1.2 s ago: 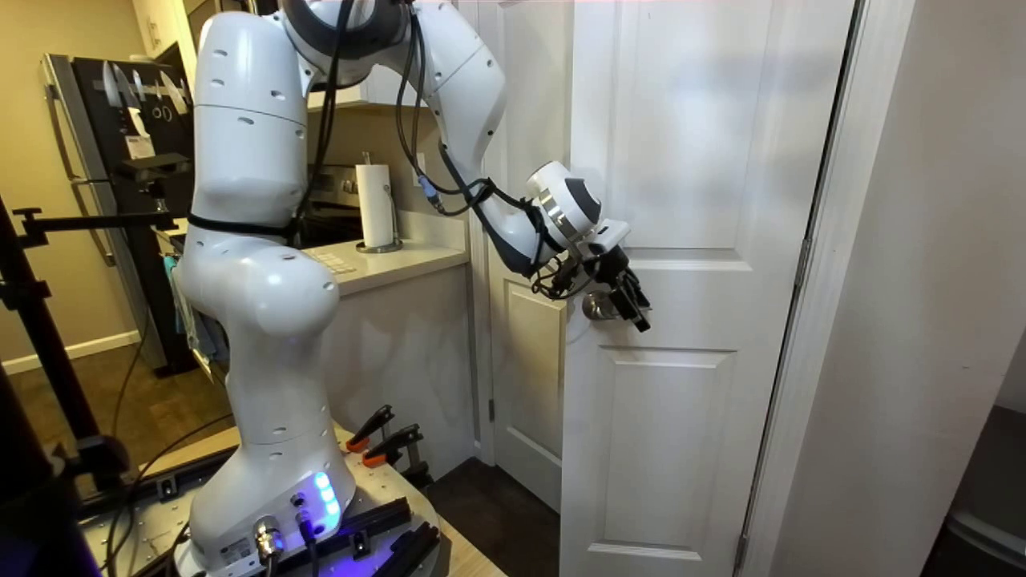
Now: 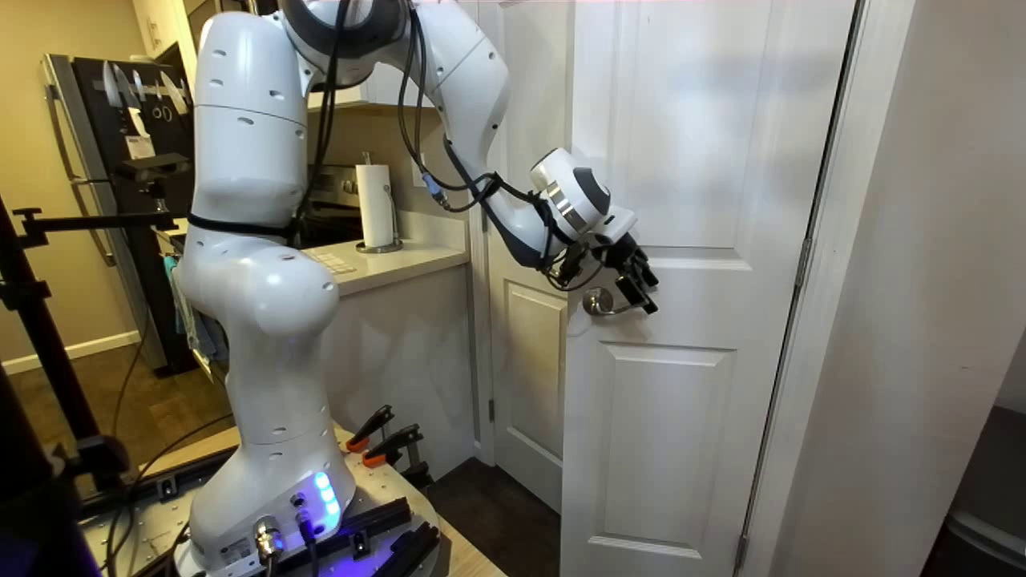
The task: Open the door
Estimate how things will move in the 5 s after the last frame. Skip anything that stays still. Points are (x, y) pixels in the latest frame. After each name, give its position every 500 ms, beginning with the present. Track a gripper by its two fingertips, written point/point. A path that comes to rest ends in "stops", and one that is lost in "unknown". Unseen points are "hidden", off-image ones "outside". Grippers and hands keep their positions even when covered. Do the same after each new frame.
gripper: (653, 312)/(654, 286) (673, 281)/(675, 253) (659, 314)/(669, 289) (597, 340)/(611, 322) (536, 340)/(546, 326) (524, 305)/(529, 290) (554, 273)/(552, 255) (585, 253)/(583, 236) (583, 266)/(586, 252) (578, 261)/(590, 252) (569, 256)/(591, 250)

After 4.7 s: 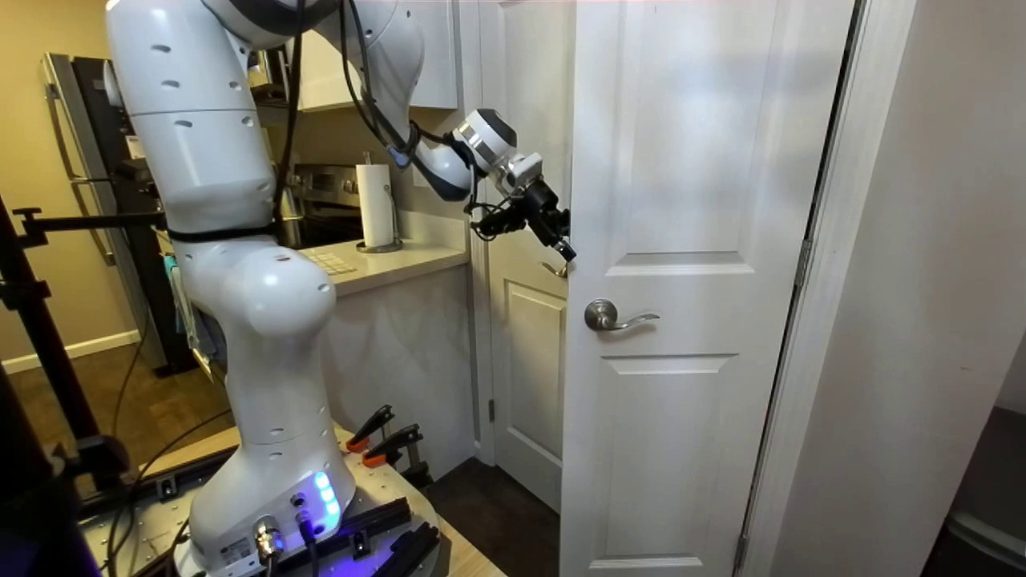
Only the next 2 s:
white panel door with lever handle: (685, 276) (685, 276) (687, 276) (699, 276) (726, 279)
gripper: (574, 258)/(591, 250) (560, 260)/(584, 256) (549, 267)/(579, 267) (578, 247)/(617, 250) (599, 213)/(660, 216)

